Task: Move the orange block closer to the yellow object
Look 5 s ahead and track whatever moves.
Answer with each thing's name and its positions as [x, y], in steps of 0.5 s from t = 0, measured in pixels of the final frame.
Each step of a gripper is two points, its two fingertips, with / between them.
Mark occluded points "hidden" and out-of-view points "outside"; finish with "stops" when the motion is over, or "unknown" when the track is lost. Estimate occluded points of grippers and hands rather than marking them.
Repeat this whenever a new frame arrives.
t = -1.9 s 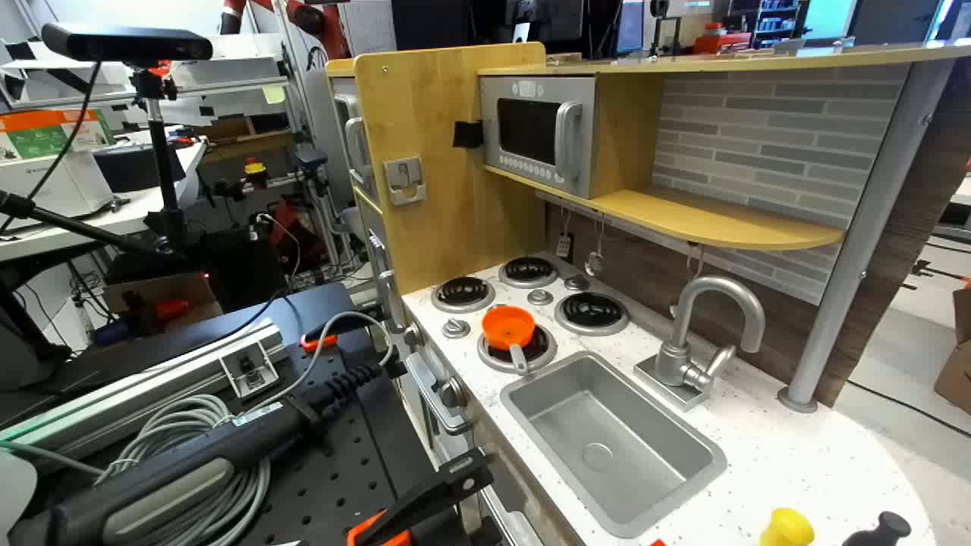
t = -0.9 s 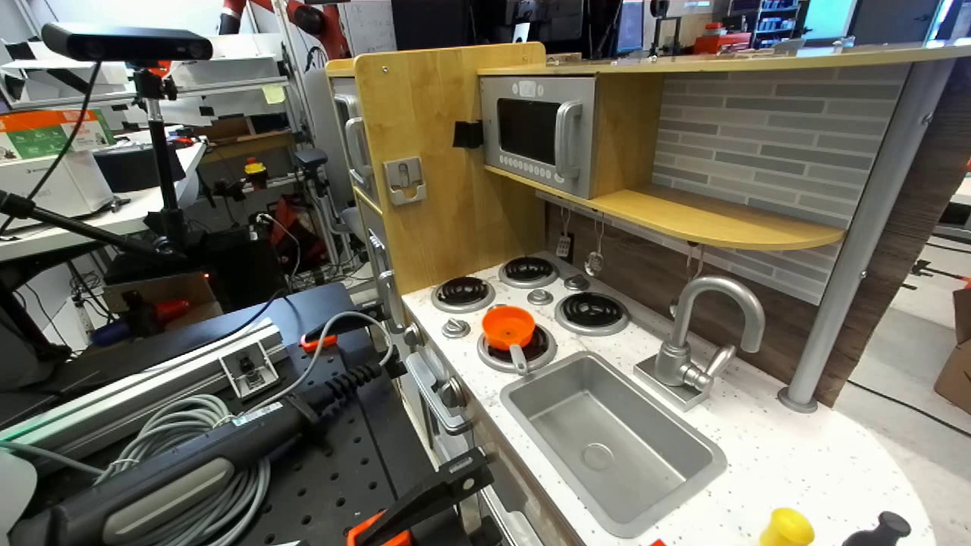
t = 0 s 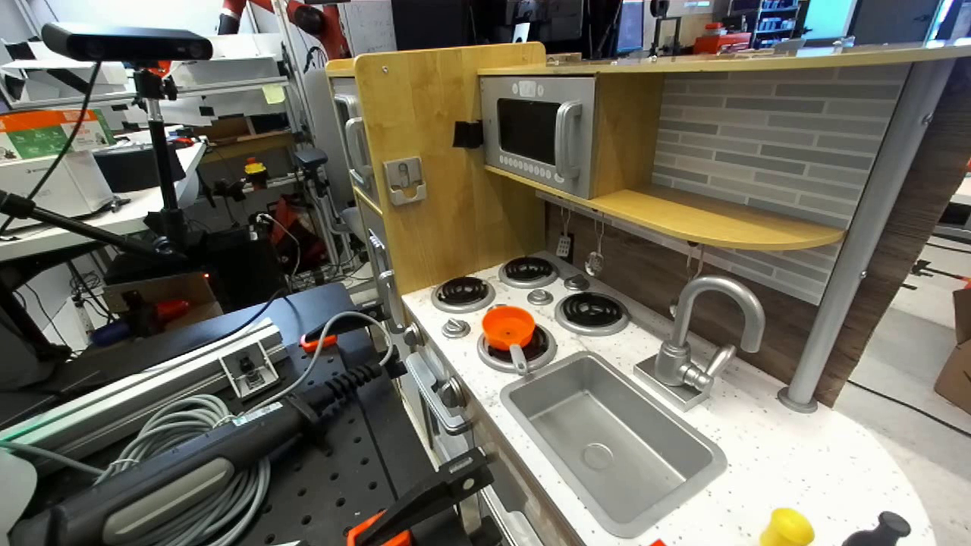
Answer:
gripper: outside outside [537, 181]/[469, 162] [558, 332]/[503, 295] [603, 437]/[552, 386] [636, 497]/[583, 436] [660, 534]/[595, 466] outside/[625, 502] outside/[625, 523] outside/[623, 538] outside

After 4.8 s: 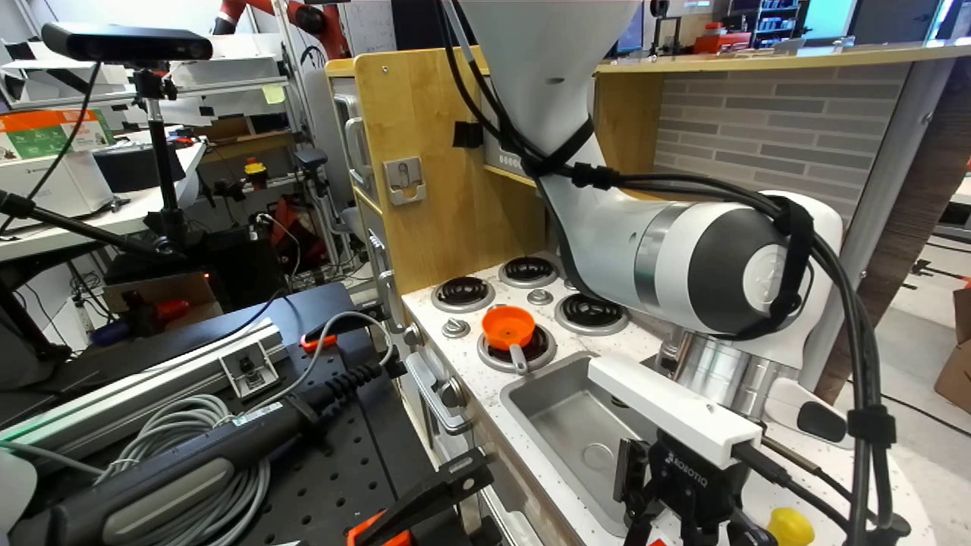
orange block: [657, 544] [661, 544] [669, 513] [678, 492] [687, 513] [683, 525] [692, 526] stops
gripper: outside outside [670, 544]/[641, 518] [690, 515]/[660, 490] outside/[663, 519] outside/[661, 527] outside/[662, 517] outside/[652, 492] [710, 541]/[633, 479] [671, 538]/[597, 471] [619, 497]/[551, 432]

